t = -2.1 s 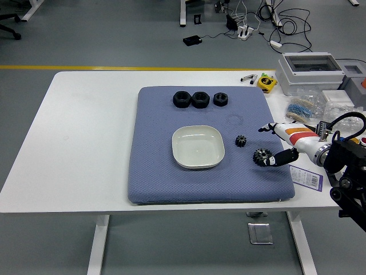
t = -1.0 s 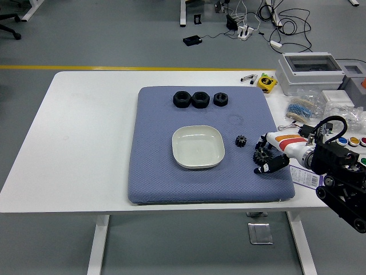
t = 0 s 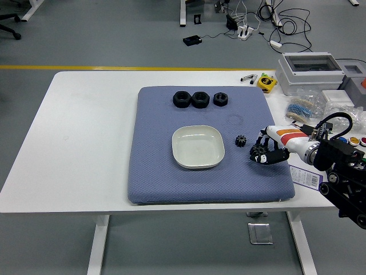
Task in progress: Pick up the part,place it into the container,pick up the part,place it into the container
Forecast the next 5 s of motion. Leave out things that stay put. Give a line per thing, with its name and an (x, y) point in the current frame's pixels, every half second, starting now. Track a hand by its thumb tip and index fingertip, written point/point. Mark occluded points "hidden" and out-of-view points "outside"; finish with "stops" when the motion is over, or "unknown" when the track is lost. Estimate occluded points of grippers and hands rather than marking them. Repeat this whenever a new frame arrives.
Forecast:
large black gear: (259, 152) (229, 146) (202, 152) (198, 157) stops
small black gear: (241, 141) (241, 141) hidden hidden (241, 141) (241, 141) (241, 141) (242, 142) (244, 143) (233, 136) (213, 131)
five-fingered robot hand: (250, 158)/(257, 144) (221, 152)/(226, 138) (194, 157)/(196, 135) (196, 148)/(190, 104) (226, 139)/(224, 103) (235, 146)/(235, 125) (236, 149)/(237, 133) (238, 150)/(241, 138) (239, 147)/(244, 137) (228, 141)/(233, 130) (208, 136)/(213, 124)

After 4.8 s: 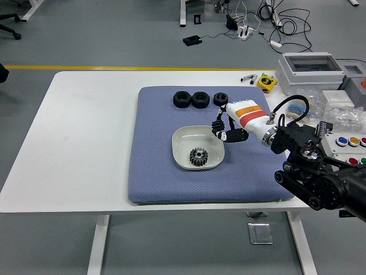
small black gear: (218, 126) (205, 137) (212, 147) stops
five-fingered robot hand: (213, 132)/(218, 120) (201, 143)/(205, 131) (198, 145)/(195, 115) (217, 114)/(221, 88) (247, 95)/(249, 81) (287, 92)/(282, 88) (301, 99)/(293, 95) (305, 98)/(296, 95) (308, 97)/(298, 95) (310, 95)/(299, 95) (312, 92)/(300, 93)

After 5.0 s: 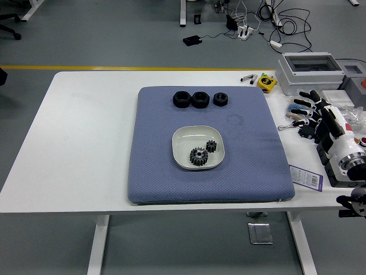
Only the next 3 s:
five-fingered robot hand: (312, 92)/(300, 93) (309, 94)/(297, 95) (304, 99)/(292, 99) (299, 100)/(288, 100) (308, 95)/(297, 97) (324, 86)/(311, 88) (347, 76)/(325, 81)

